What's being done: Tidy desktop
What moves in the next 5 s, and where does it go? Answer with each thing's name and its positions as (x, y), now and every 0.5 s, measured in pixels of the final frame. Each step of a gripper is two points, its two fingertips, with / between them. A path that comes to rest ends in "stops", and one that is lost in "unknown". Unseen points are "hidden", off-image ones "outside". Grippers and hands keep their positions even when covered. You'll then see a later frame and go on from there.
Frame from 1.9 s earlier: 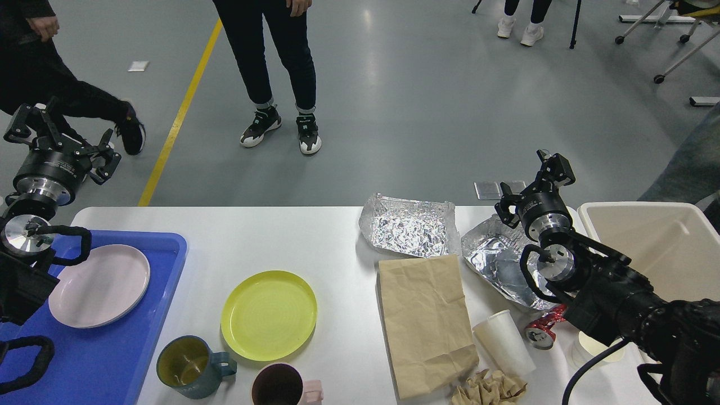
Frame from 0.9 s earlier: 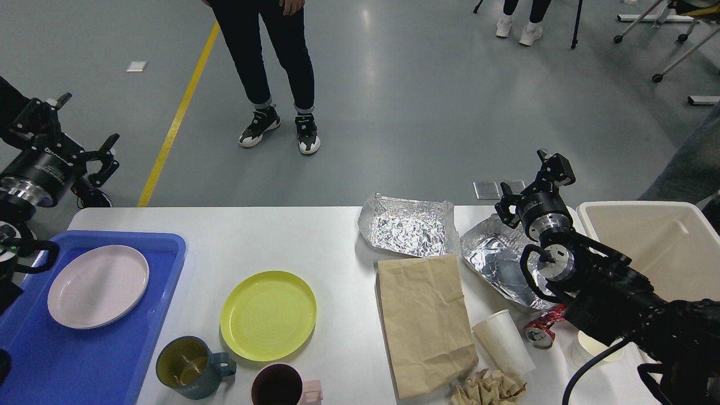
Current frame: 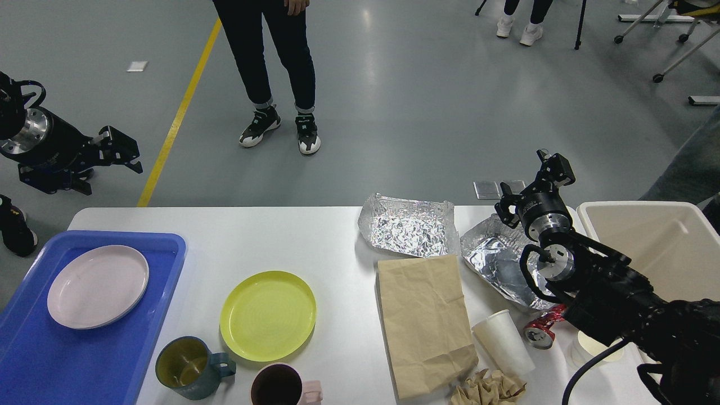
teal mug: (192, 367) (192, 367) (192, 367) (192, 367) (192, 367) (192, 367) (196, 366) (202, 366) (190, 365) (106, 359) (28, 353)
robot's left gripper: (141, 163)/(94, 182) (159, 268)/(106, 277) (176, 317)/(122, 319) (204, 349)/(152, 348) (194, 356)/(142, 354) (194, 350)/(153, 346) (188, 361)/(175, 360) (186, 371)/(186, 371) (180, 355)/(180, 355) (49, 352)/(49, 352) outside

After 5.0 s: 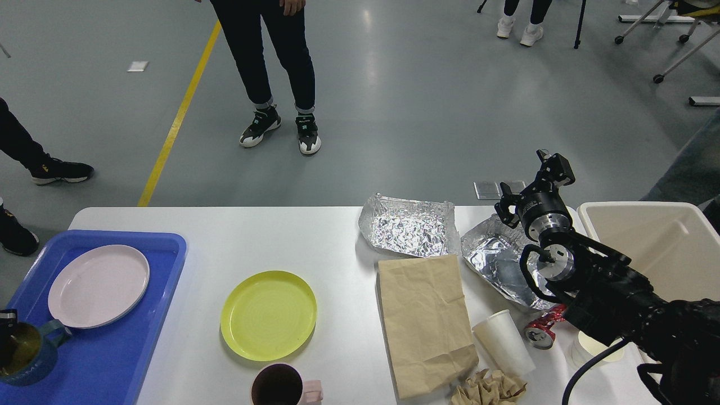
teal mug: (27, 352) (34, 370) (27, 377) stops
robot's left gripper: outside outside (2, 374)/outside (5, 348)/outside (101, 231)/(43, 236) (193, 243)/(141, 235) (262, 283)/(216, 272) (285, 346)/(239, 336) (278, 370)/(232, 360) (284, 386)/(249, 379) (275, 386)/(258, 383)

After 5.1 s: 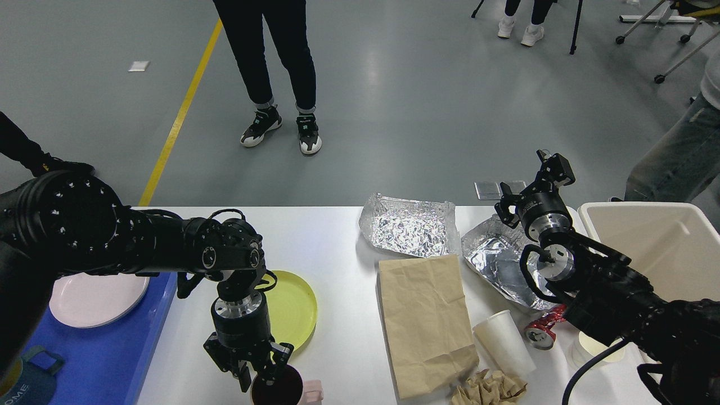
pink mug: (282, 392) (264, 353) (240, 300) (165, 298) (93, 346) (80, 356) (85, 365) stops
robot's left gripper: (272, 387)/(260, 385) (275, 378)/(275, 378) (267, 308)/(267, 308) (125, 291)/(125, 291) (65, 359)/(64, 359) (50, 371)/(46, 372) (74, 370)/(53, 381) (70, 337)/(12, 360) (148, 242)/(95, 252) (225, 248)/(179, 251) (255, 277)/(214, 278)

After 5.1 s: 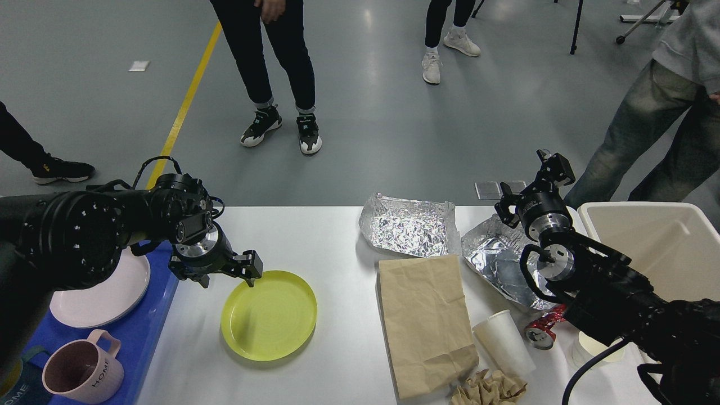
yellow plate: (269, 315) (269, 315) (269, 315) (269, 315) (268, 313) (264, 304) (243, 232) (180, 201) (127, 240) (97, 251) (99, 264)
robot's left gripper: (255, 281)/(214, 283) (251, 301)/(211, 303) (251, 300)/(221, 302) (242, 308)/(220, 310) (229, 322)/(229, 322) (228, 302)/(228, 302) (207, 228)/(207, 228) (117, 209)/(117, 209) (72, 267)/(72, 267) (48, 274)/(48, 274) (51, 290)/(51, 290)

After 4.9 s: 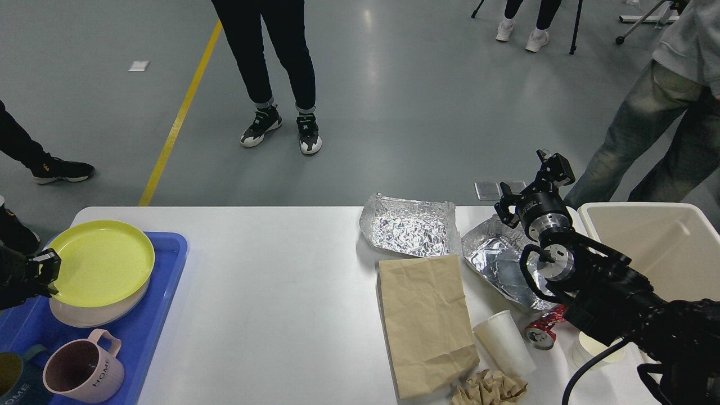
robot's left gripper: (51, 288)/(51, 288) (46, 291)/(46, 291) (48, 271)/(21, 291) (57, 234)/(23, 270) (45, 150)/(36, 192) outside/(44, 129) (62, 105)/(111, 135) (74, 76)/(125, 106) (58, 95)/(113, 117) (65, 136)/(118, 153) (71, 151)/(125, 165)

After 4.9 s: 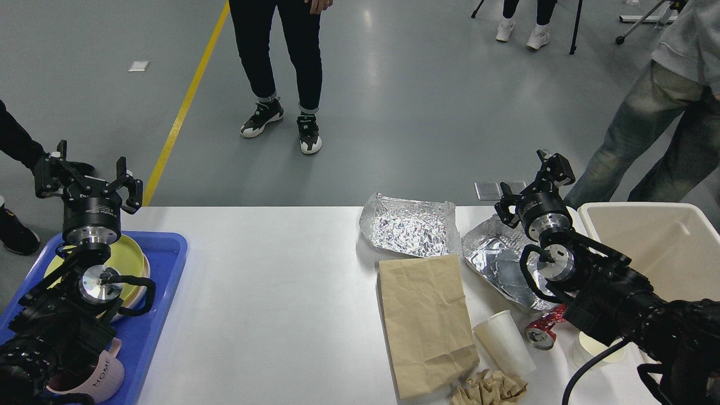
robot's right gripper: (541, 152)/(508, 182) (541, 152)/(508, 182) (541, 152)/(508, 181) (541, 152)/(507, 182) (566, 110)/(529, 141) (588, 109)/(549, 140) (613, 98)/(572, 130) (527, 96)/(524, 135) (484, 203)/(514, 231) (479, 228)/(519, 249) (494, 185)/(542, 202)

